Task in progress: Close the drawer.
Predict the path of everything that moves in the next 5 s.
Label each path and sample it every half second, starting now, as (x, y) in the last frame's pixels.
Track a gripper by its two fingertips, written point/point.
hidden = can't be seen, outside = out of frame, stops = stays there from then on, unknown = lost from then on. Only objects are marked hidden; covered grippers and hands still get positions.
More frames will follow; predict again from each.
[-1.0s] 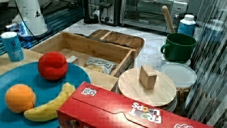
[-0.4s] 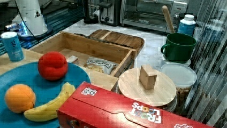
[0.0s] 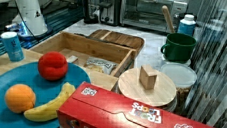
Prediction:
wooden drawer: (77, 62) (77, 62) (77, 62) (77, 62) (77, 62) (73, 65) (69, 68) (63, 73) hidden hidden hidden
bag of chips: (98, 68) (98, 68) (98, 68) (98, 68) (98, 68) (95, 71) (92, 74) hidden hidden hidden hidden
black robot gripper: outside outside outside outside (102, 40)/(103, 40) (99, 42)/(101, 43) (97, 45)/(98, 45) (93, 49)/(95, 50) (89, 54)/(91, 55) (85, 59)/(87, 59) (82, 64)/(83, 64)

